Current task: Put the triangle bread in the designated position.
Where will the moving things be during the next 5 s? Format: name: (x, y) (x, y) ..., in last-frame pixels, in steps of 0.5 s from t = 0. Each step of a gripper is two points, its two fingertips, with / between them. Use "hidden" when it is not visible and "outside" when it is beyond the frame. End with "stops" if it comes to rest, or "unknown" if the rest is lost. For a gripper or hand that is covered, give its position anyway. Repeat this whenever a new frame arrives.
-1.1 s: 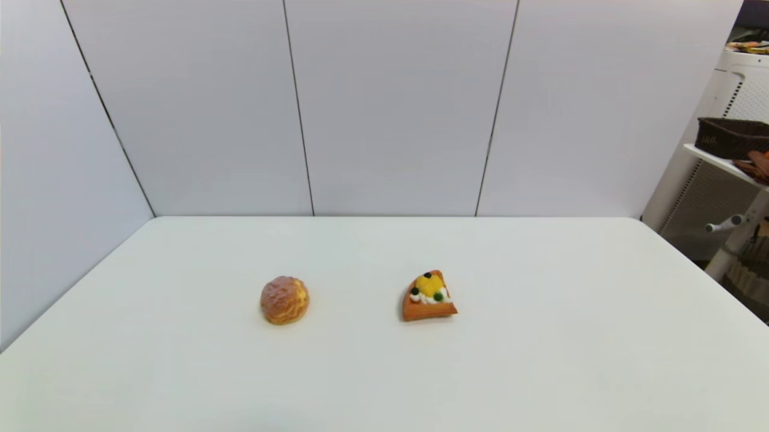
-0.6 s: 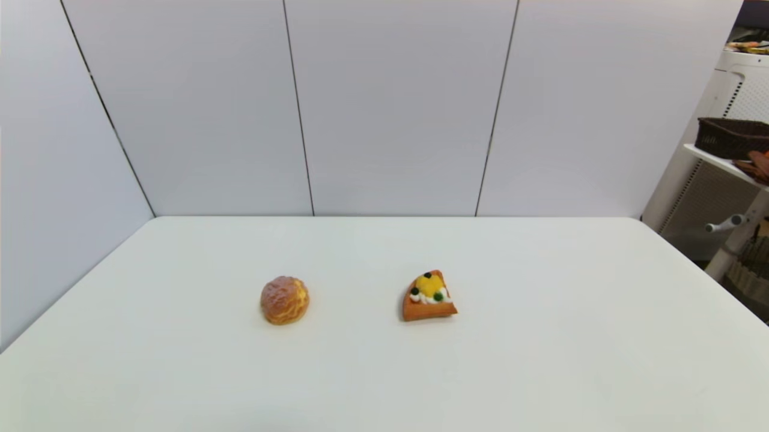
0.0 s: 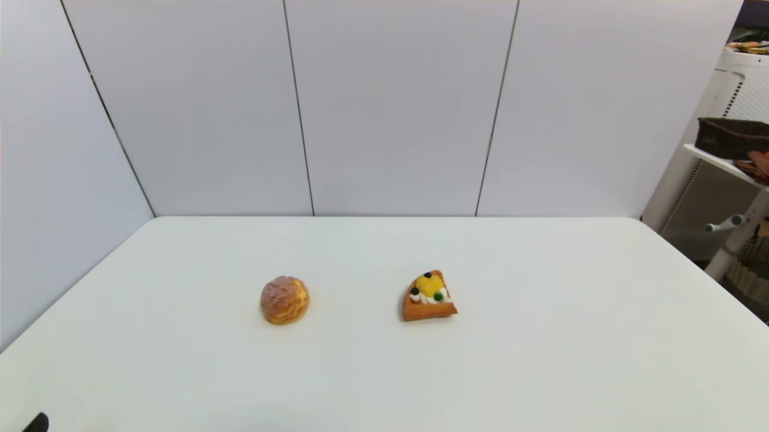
triangle bread with toppings: (429, 298) (429, 298) (429, 298) (429, 298) (430, 297) (432, 296) (434, 295) (434, 283) (418, 240) (349, 204) (325, 219)
robot's left gripper: outside/(38, 428) (111, 190)/(188, 245) (374, 194)/(419, 252) (409, 252)/(446, 302) (410, 267)/(445, 315) (413, 278)/(447, 326) (425, 283)/(449, 317) (433, 278)/(451, 300) (418, 233)/(437, 252) (346, 199)/(363, 215) (298, 217)/(310, 233)

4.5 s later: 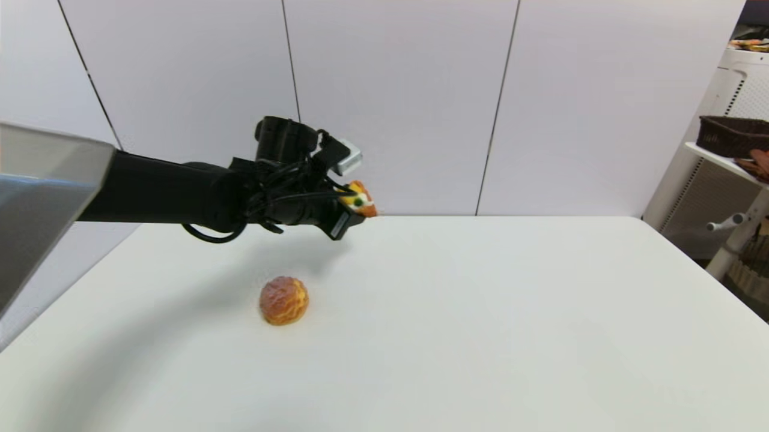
triangle bread with toppings: (351, 203) (326, 218) (302, 233) (297, 247) (303, 257) stops
robot's left gripper: (351, 200)/(368, 216) (300, 215)/(313, 231) (292, 229)/(302, 245) (297, 237)/(311, 260) (295, 233)/(313, 261) (266, 188)/(296, 218) (133, 184)/(193, 222) outside/(58, 338) outside outside outside

